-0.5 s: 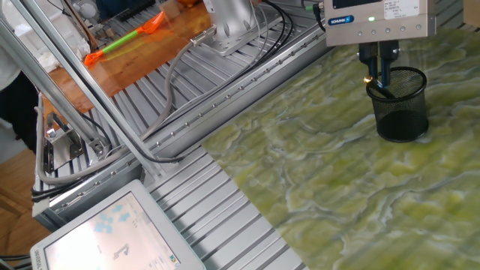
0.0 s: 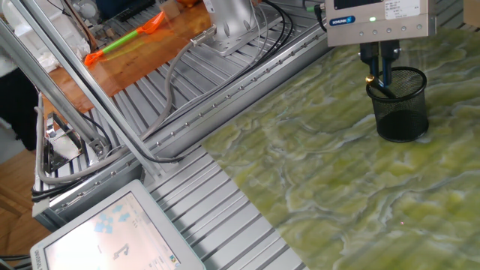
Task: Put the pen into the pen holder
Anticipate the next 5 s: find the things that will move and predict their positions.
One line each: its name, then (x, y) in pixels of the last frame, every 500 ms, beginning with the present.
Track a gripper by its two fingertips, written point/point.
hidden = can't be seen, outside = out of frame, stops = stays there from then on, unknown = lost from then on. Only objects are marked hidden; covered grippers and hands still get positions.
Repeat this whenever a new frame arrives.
black pen with gold end: (382, 89) (383, 89) (384, 90) (386, 92) (387, 94) (390, 95) (394, 94) (397, 90) (398, 91) (400, 97) (401, 103)
robot gripper: (376, 86)/(388, 84) (377, 86)/(389, 85) (379, 87)/(391, 86) (380, 89)/(392, 88) (382, 91)/(394, 90) (384, 92)/(396, 91) (389, 91)/(401, 90) (392, 88)/(404, 88) (390, 82)/(405, 81) (385, 70)/(408, 67) (379, 57)/(410, 54)

